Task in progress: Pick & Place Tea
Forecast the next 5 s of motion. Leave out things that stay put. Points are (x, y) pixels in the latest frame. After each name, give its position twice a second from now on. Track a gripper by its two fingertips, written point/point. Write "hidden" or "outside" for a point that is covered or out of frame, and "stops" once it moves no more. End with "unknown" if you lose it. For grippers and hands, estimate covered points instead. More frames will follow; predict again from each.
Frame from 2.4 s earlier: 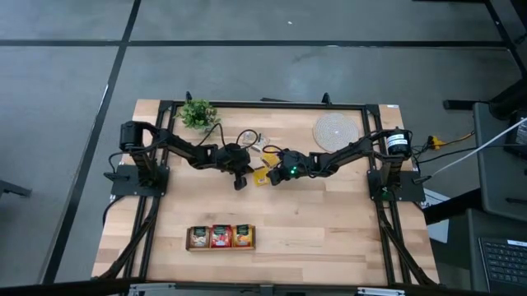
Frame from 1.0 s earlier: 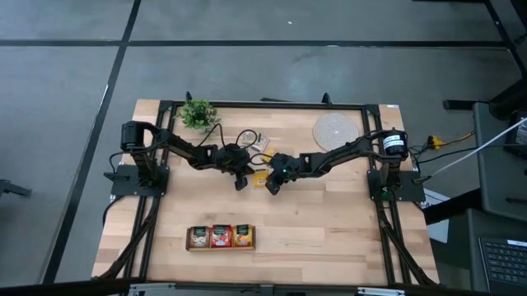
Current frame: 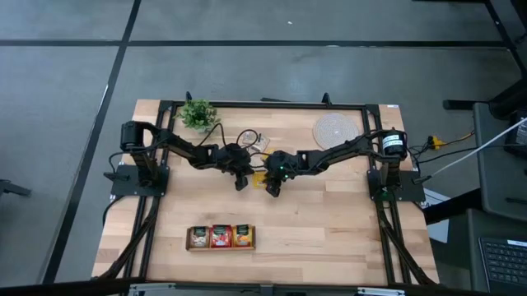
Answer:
robot's left gripper: (253, 174)/(253, 174) (253, 173)/(253, 173) (255, 181)/(255, 181) (258, 189)/(258, 189) (258, 188)/(258, 188) (257, 189)/(257, 189) (256, 189)/(256, 189) (257, 188)/(257, 188) (257, 188)/(257, 188) stops
robot's right gripper: (263, 181)/(265, 176) (265, 180)/(267, 175) (269, 181)/(271, 176) (270, 181)/(272, 176) (276, 178)/(278, 173) (279, 180)/(282, 175) (294, 182)/(297, 177) (284, 175)/(287, 172) (272, 182)/(277, 179) (266, 180)/(272, 177) (267, 179)/(270, 178)

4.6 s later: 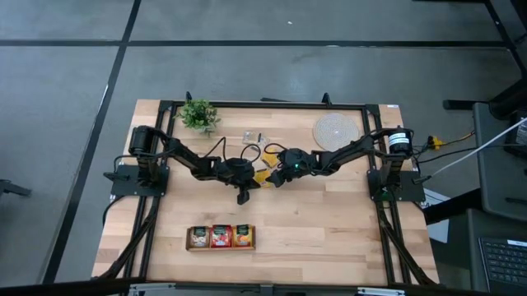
yellow tea packet: (263, 178) (263, 177) (263, 176) (260, 172) (257, 168) (255, 168) (252, 169) (247, 177) (249, 179) (252, 178) (255, 177)
robot's left gripper: (258, 187)/(258, 187) (261, 186)/(261, 186) (261, 184)/(261, 185) (254, 168)/(255, 173) (251, 158)/(254, 166) (252, 160)/(254, 168) (253, 168)/(253, 169) (244, 179)/(244, 179) (247, 177)/(247, 177) (250, 180)/(250, 180) (253, 178)/(253, 178)
robot's right gripper: (266, 180)/(271, 177) (267, 179)/(269, 178) (269, 179)/(269, 179) (270, 176)/(270, 176) (261, 171)/(261, 171) (259, 170)/(259, 170) (259, 171)/(260, 169) (259, 175)/(261, 171) (259, 177)/(258, 175) stops

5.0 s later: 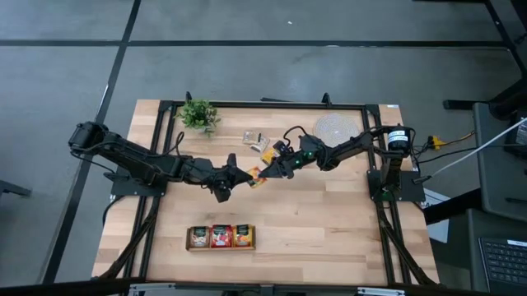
yellow tea packet: (255, 177) (255, 179) (255, 181) (254, 171) (253, 152) (254, 143) (255, 141) (255, 140) (255, 144) (255, 162) (254, 191)
robot's left gripper: (253, 178)/(253, 178) (252, 175)/(252, 178) (246, 169)/(246, 178) (245, 163)/(248, 170) (241, 147)/(245, 152) (247, 140)/(250, 145) (246, 141)/(250, 146) (248, 143)/(248, 143) (247, 145)/(247, 145) (248, 163)/(248, 163) (245, 191)/(245, 191)
robot's right gripper: (259, 176)/(258, 176) (259, 177)/(259, 176) (260, 179)/(259, 179) (257, 175)/(257, 175) (258, 154)/(258, 153) (257, 147)/(258, 146) (258, 145)/(259, 144) (259, 143)/(260, 142) (257, 151)/(258, 148) (267, 171)/(269, 164) (288, 177)/(290, 170)

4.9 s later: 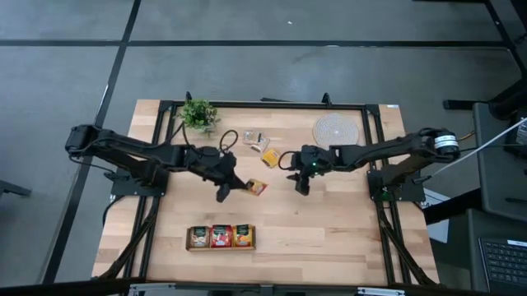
yellow tea packet: (255, 187) (251, 205) (246, 222) (242, 236) stops
grey tea packet: (251, 137) (251, 137) (251, 137) (251, 137) (251, 137) (251, 137) (251, 137) (251, 137) (251, 143) (250, 154) (249, 164)
grey tea packet: (260, 142) (260, 142) (260, 142) (260, 142) (260, 142) (260, 142) (260, 142) (260, 142) (260, 149) (259, 160) (258, 170)
robot's left gripper: (247, 186)/(247, 186) (238, 208)/(238, 208) (239, 229)/(239, 229) (237, 230)/(237, 230) (239, 226)/(239, 226) (239, 225)/(239, 226) (247, 195)/(247, 196) (254, 150)/(254, 150) (253, 137)/(253, 137) (248, 139)/(248, 139) (243, 159)/(243, 159)
robot's right gripper: (287, 177)/(288, 170) (289, 177)/(291, 170) (289, 177)/(291, 170) (289, 177)/(291, 170) (289, 177)/(291, 170) (289, 177)/(291, 170) (285, 175)/(287, 169) (285, 166)/(288, 160) stops

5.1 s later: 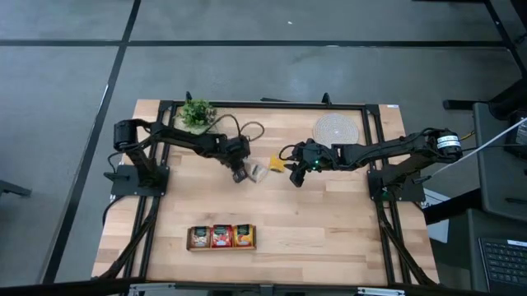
grey tea packet: (249, 166) (248, 172) (248, 178) (248, 178) (248, 178) (249, 178) (248, 178) (248, 178) (249, 177) (252, 167) (253, 168)
grey tea packet: (258, 173) (258, 178) (258, 184) stops
robot's left gripper: (241, 167)/(242, 168) (246, 176)/(246, 176) (239, 179)/(239, 179) (233, 181)/(233, 181) (236, 180)/(236, 180) (237, 180)/(237, 180) (237, 180)/(237, 180) (234, 178)/(234, 178) (235, 171)/(235, 171) (240, 168)/(240, 169) (239, 168)/(241, 174)
robot's right gripper: (284, 165)/(288, 159) (282, 172)/(285, 166) (276, 183)/(279, 177) (274, 184)/(277, 178) (269, 174)/(273, 170) (258, 179)/(262, 175) (253, 179)/(256, 175) (256, 177)/(256, 177) (255, 174)/(255, 174) (258, 170)/(258, 170) (258, 170)/(258, 170)

